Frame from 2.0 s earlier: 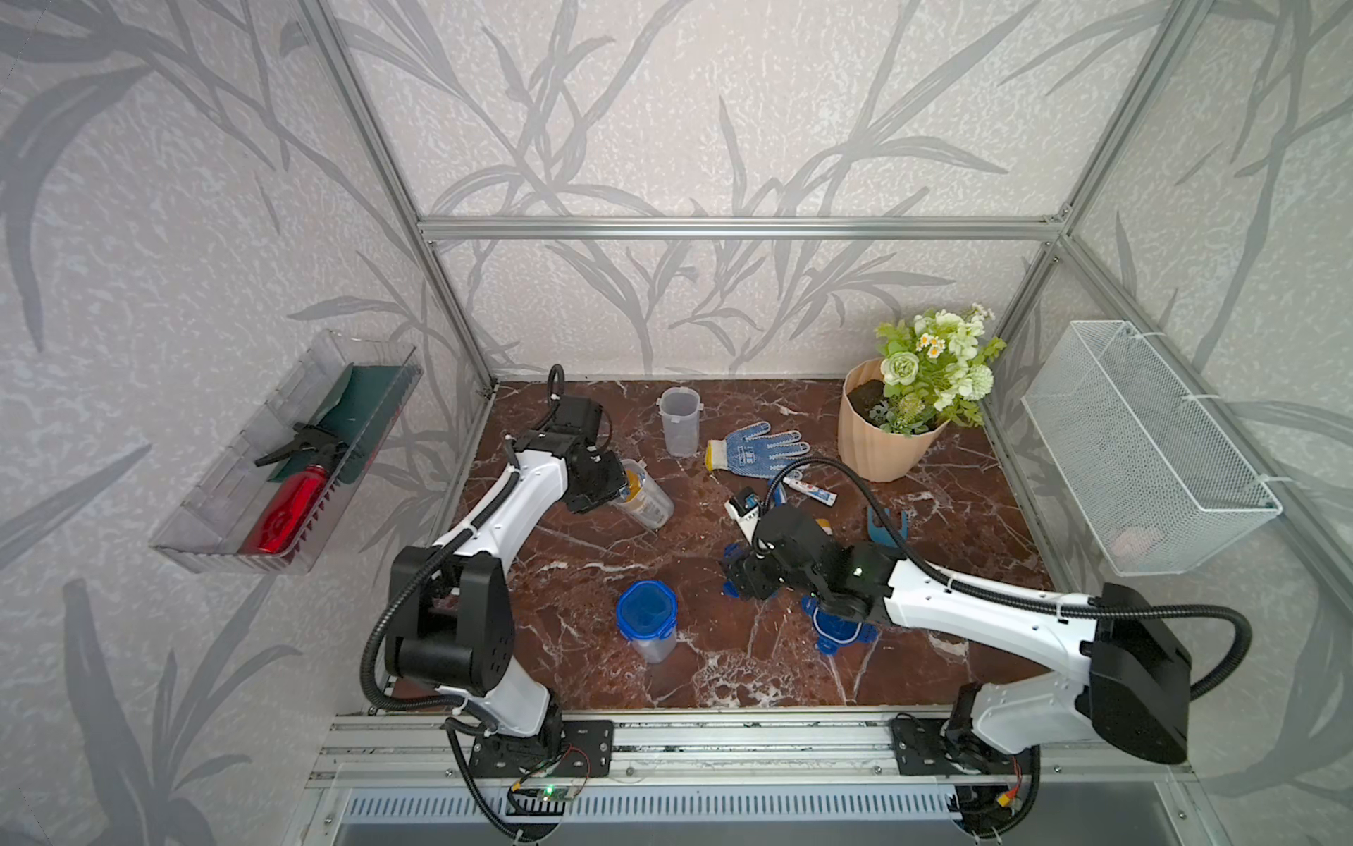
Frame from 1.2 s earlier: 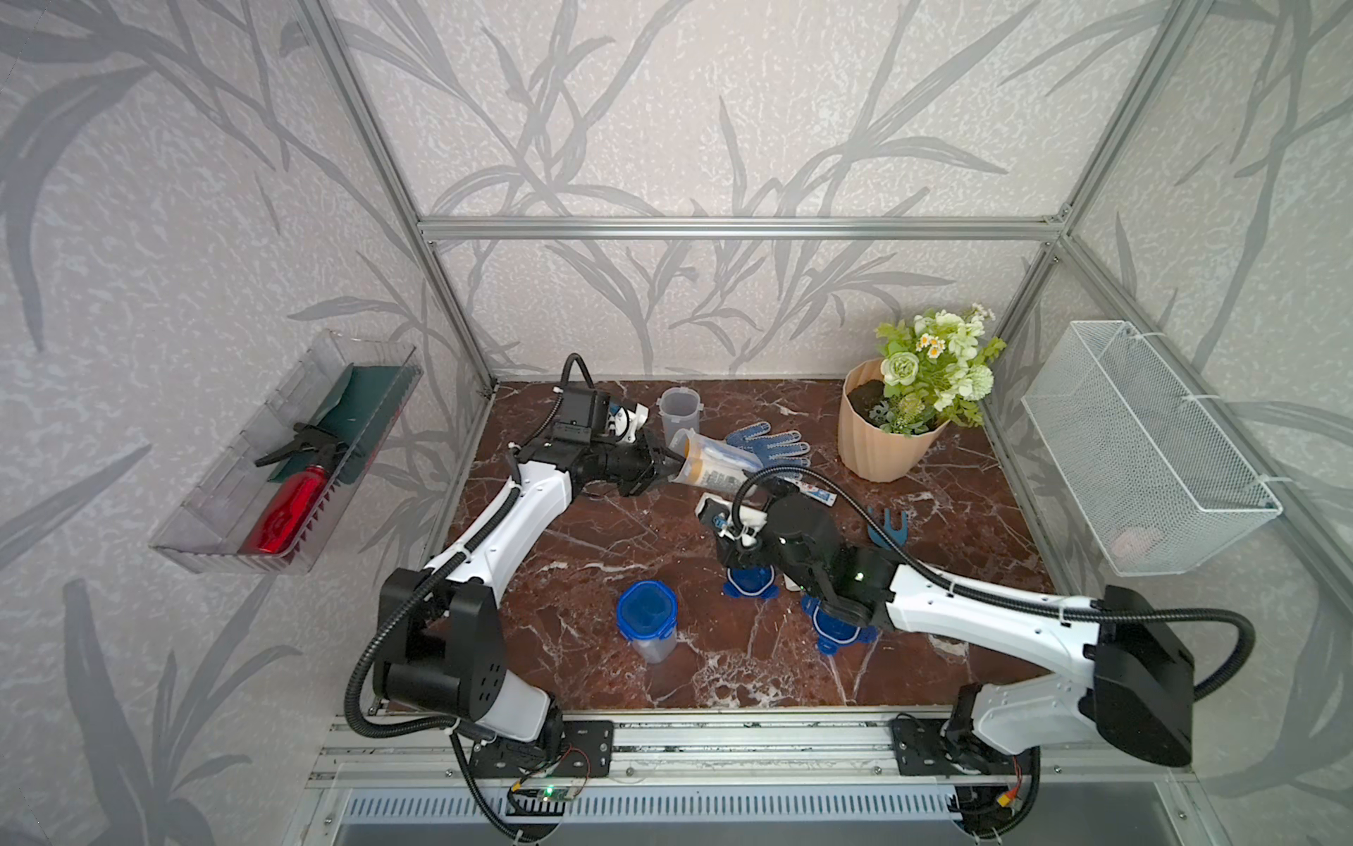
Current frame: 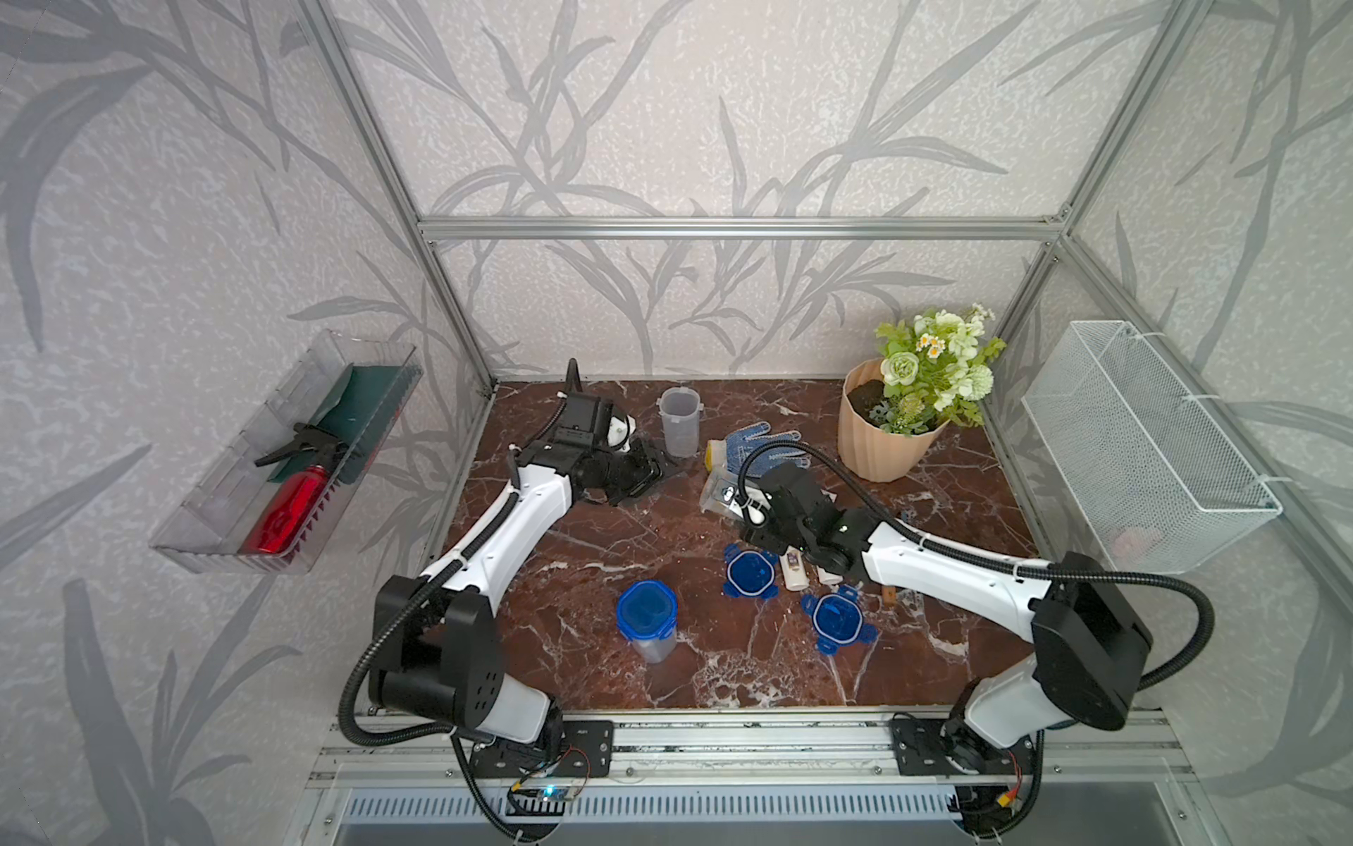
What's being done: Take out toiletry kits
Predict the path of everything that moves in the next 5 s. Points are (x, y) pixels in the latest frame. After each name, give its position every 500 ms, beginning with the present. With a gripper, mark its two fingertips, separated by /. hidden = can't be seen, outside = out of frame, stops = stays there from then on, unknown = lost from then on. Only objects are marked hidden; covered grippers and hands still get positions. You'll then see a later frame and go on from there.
clear plastic cup: (729, 497) (744, 499) (756, 508) (763, 503) (764, 484) (739, 483) (731, 471) (723, 466) (715, 463) (704, 463) (689, 468)
robot's left gripper: (662, 485)/(683, 469) (645, 488)/(671, 472) (640, 491)/(669, 472) (640, 491)/(669, 473) (644, 490)/(677, 471) (672, 470)/(701, 453) (674, 469)/(697, 451) (689, 458)/(700, 448) (647, 463)/(678, 446) (644, 474)/(680, 459) (673, 469)/(674, 469)
robot's right gripper: (743, 519)/(758, 486) (761, 520)/(771, 488) (779, 534)/(785, 501) (796, 537)/(803, 504) (778, 511)/(796, 478) (736, 527)/(750, 491) (732, 509)/(743, 476) (717, 512)/(725, 477) (710, 496)/(717, 462) (703, 494)/(709, 461) (690, 511)/(697, 476)

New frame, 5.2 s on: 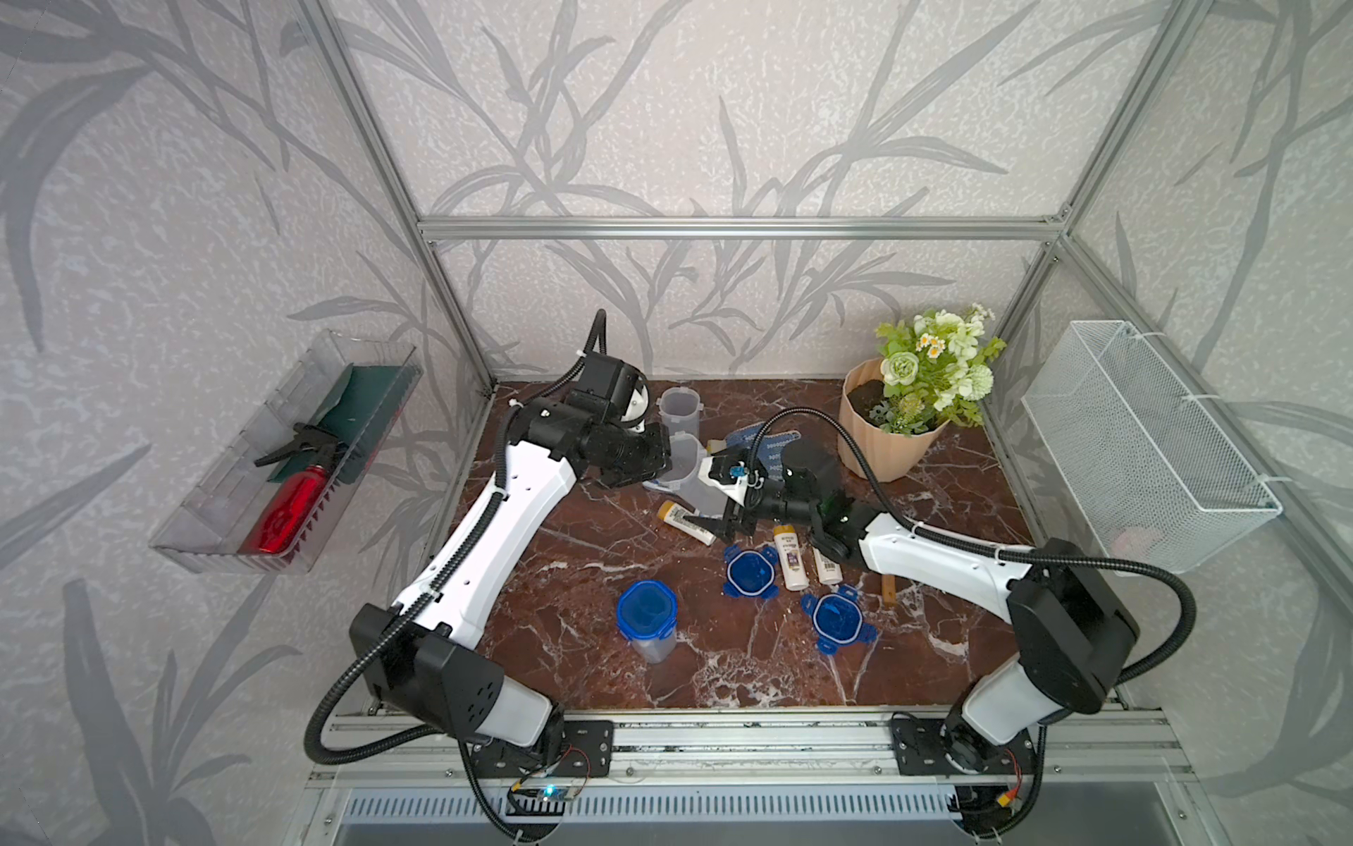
clear plastic cup: (683, 470) (618, 432) (619, 425) (606, 441) (601, 443) (598, 444) (604, 443) (616, 436) (625, 430) stops
robot's left gripper: (668, 466)/(669, 465) (579, 430)/(580, 430) (598, 419)/(601, 418) (587, 426)/(606, 418) (567, 410)/(598, 396) (551, 432)/(583, 420) (569, 433)/(588, 425) (594, 433)/(599, 430) (609, 430)/(625, 422) (581, 423)/(613, 408) (587, 460)/(611, 447)
robot's right gripper: (685, 518)/(700, 464) (718, 499)/(749, 454) (730, 497)/(764, 454) (729, 500)/(762, 458) (725, 501)/(757, 460) (706, 512)/(737, 470) (710, 512)/(741, 470) (712, 515)/(744, 474) (714, 517)/(745, 476) (716, 516)/(748, 476) (718, 533)/(746, 503)

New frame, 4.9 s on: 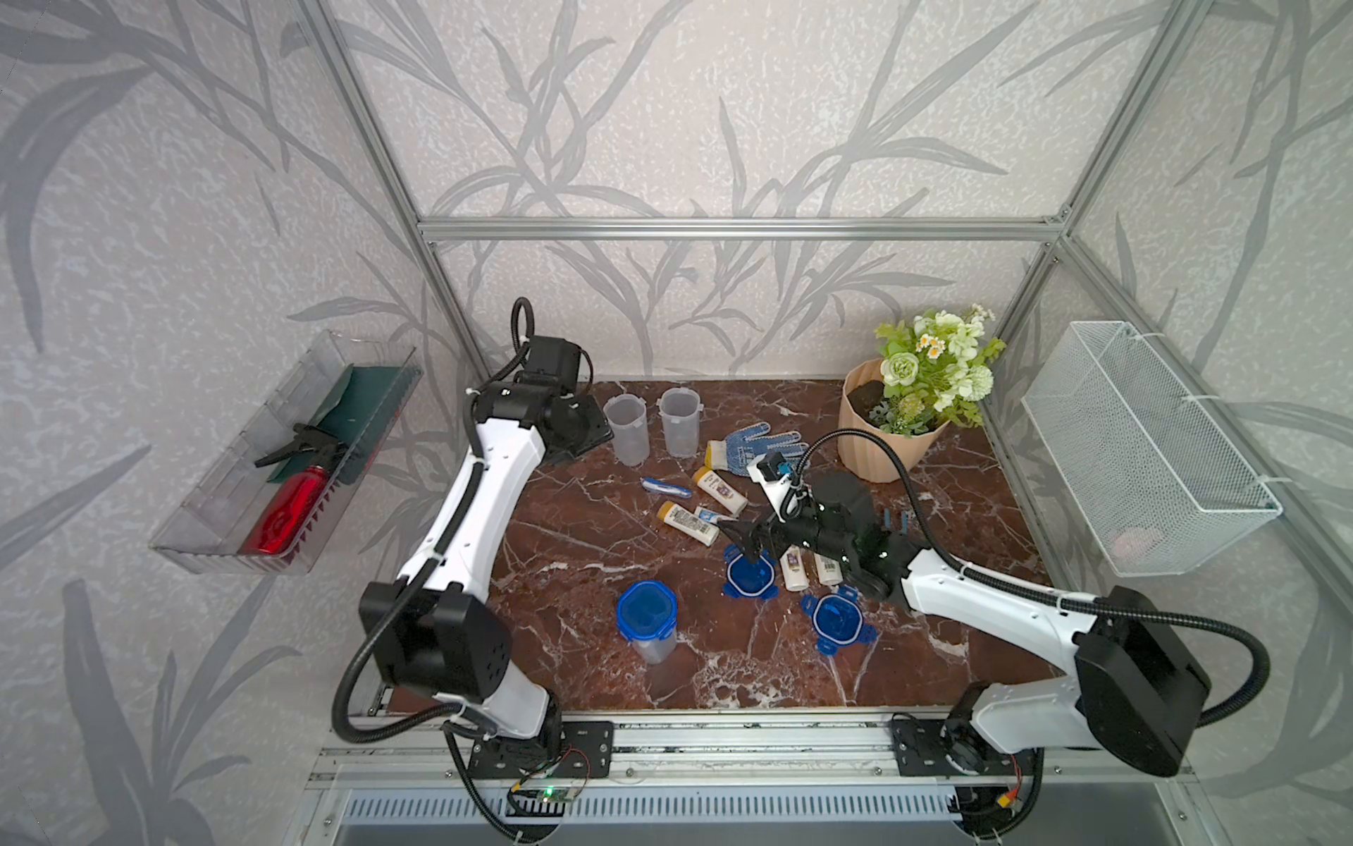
clear container with blue lid: (647, 620) (647, 620) (647, 620) (647, 620) (651, 614) (656, 583) (653, 549) (652, 533) stops
robot's left gripper: (581, 444)/(607, 430) (598, 520)/(633, 505) (620, 588)/(675, 588) (621, 599)/(677, 611) (632, 594)/(681, 607) (644, 549)/(693, 563) (632, 523)/(680, 526) (626, 513)/(679, 510) (604, 480)/(641, 472) (653, 493)/(653, 493) (656, 504)/(656, 504)
robot's right gripper: (719, 524)/(751, 488) (698, 586)/(722, 554) (721, 590)/(752, 563) (709, 591)/(741, 565) (715, 582)/(747, 559) (717, 582)/(748, 561) (716, 578)/(747, 559) (709, 575)/(742, 557) (699, 561)/(729, 542) (671, 541)/(684, 535) (666, 536)/(675, 535)

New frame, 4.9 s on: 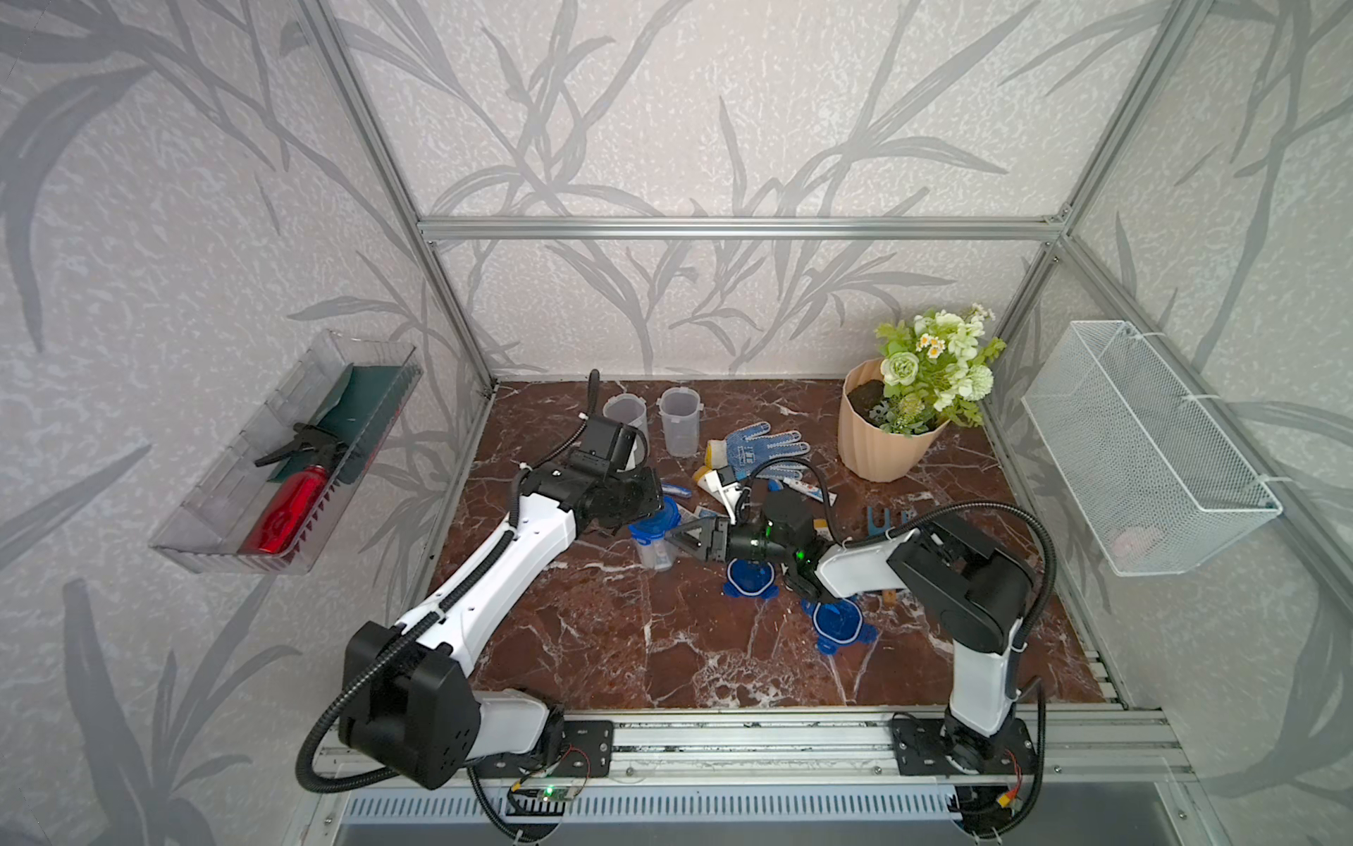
clear container with blue lid: (655, 531) (651, 533) (649, 533) (649, 531) (649, 531) (648, 529) (645, 529) (644, 528) (643, 525) (645, 517) (645, 498)
robot's left gripper: (657, 501)/(657, 501) (661, 499)/(661, 498) (663, 509)/(663, 509) (656, 517)/(656, 517) (657, 516)/(657, 516) (647, 522)/(647, 522) (646, 519)/(646, 519) (644, 520)/(644, 520) (643, 519)/(643, 518) (638, 522)/(638, 522) (630, 536)/(630, 536)
robot's right gripper: (667, 535)/(676, 534) (667, 527)/(673, 528) (667, 522)/(669, 525) (670, 517)/(676, 520) (652, 487)/(659, 492) (652, 498)/(658, 506) (660, 505)/(663, 513) (653, 497)/(655, 505) (652, 493)/(654, 501) (662, 482)/(664, 490) (667, 466)/(669, 472)

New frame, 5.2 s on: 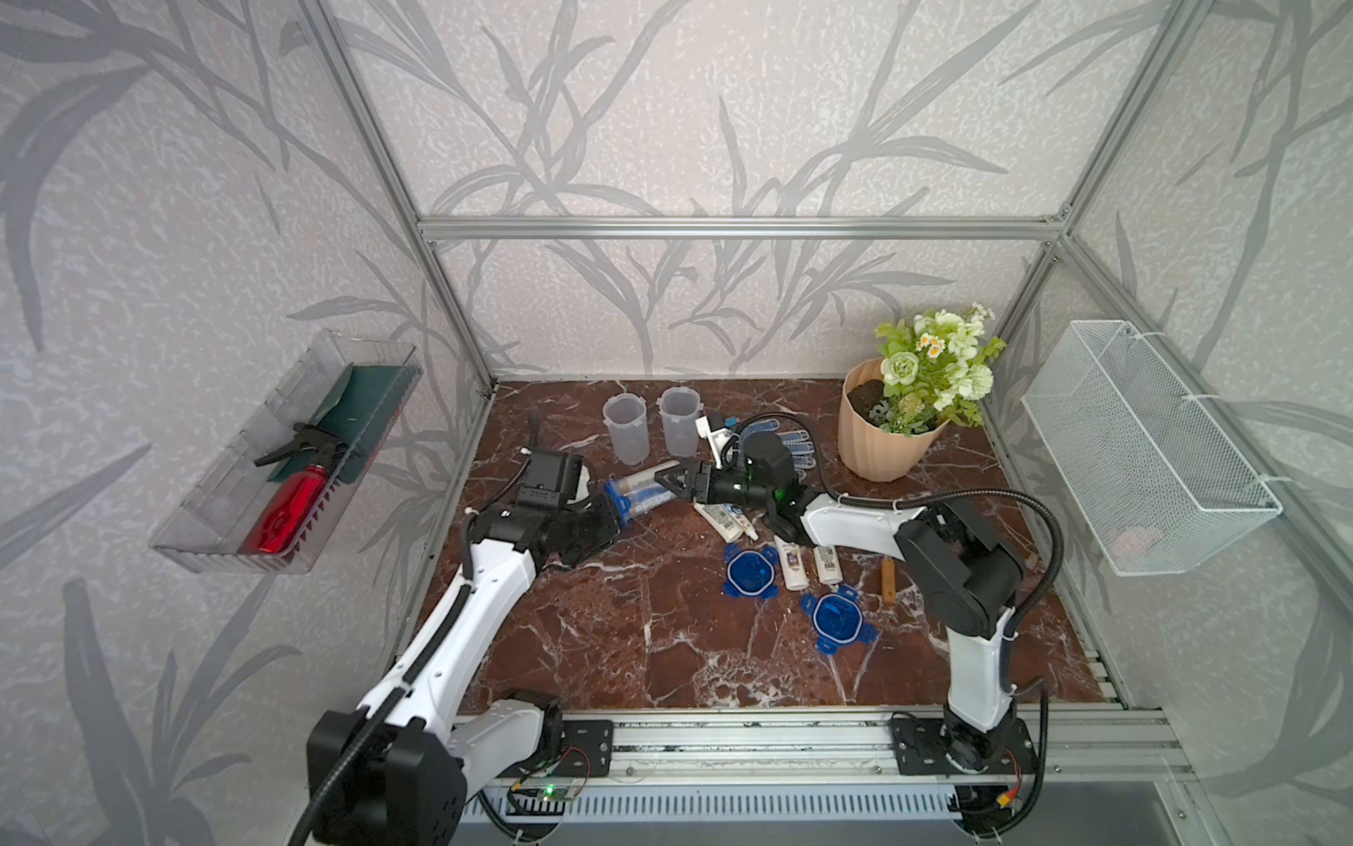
clear container with blue lid: (645, 491) (643, 501) (645, 500) (646, 501) (642, 507) (634, 517) stops
robot's left gripper: (621, 530)/(622, 529) (588, 553)/(621, 529) (600, 551)/(632, 528) (576, 551)/(613, 524) (565, 543)/(594, 521) (580, 492)/(580, 492) (599, 475)/(599, 475) (617, 498)/(617, 498) (633, 505)/(633, 505) stops
robot's right gripper: (655, 478)/(666, 479) (636, 524)/(650, 477) (636, 510)/(634, 463) (638, 516)/(637, 479) (646, 548)/(650, 514) (617, 514)/(631, 483) (607, 537)/(617, 503) (604, 542)/(615, 511) (607, 538)/(620, 507) (614, 544)/(636, 502) (626, 550)/(652, 510)

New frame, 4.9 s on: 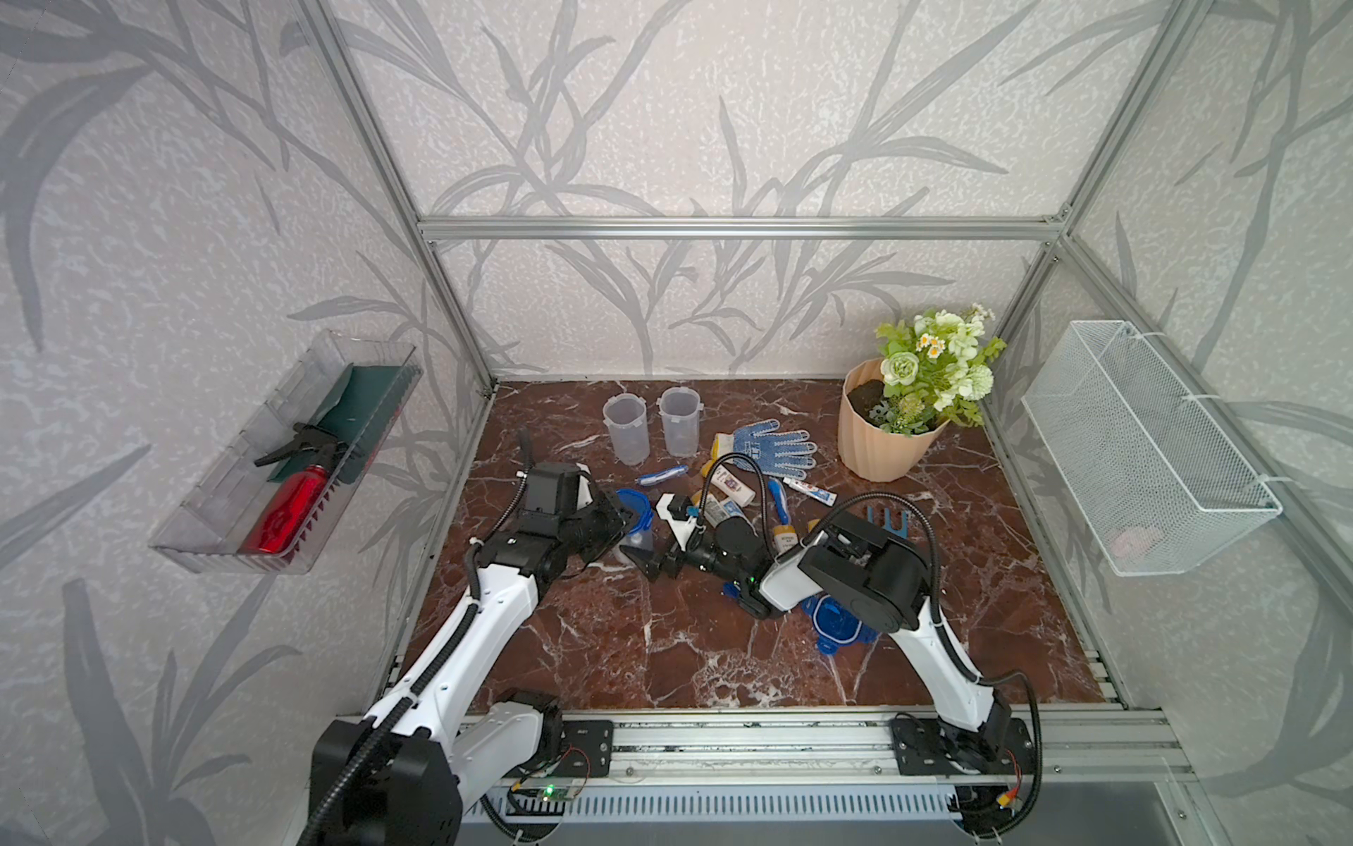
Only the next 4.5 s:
robot's right gripper: (622, 547)/(646, 507) (643, 555)/(670, 517) (649, 526)/(684, 509) (658, 534)/(669, 536) (643, 525)/(651, 529) (640, 523)/(644, 527) (639, 524)/(642, 528) (639, 527)/(641, 530) (640, 509)/(642, 510) (651, 494)/(651, 494)

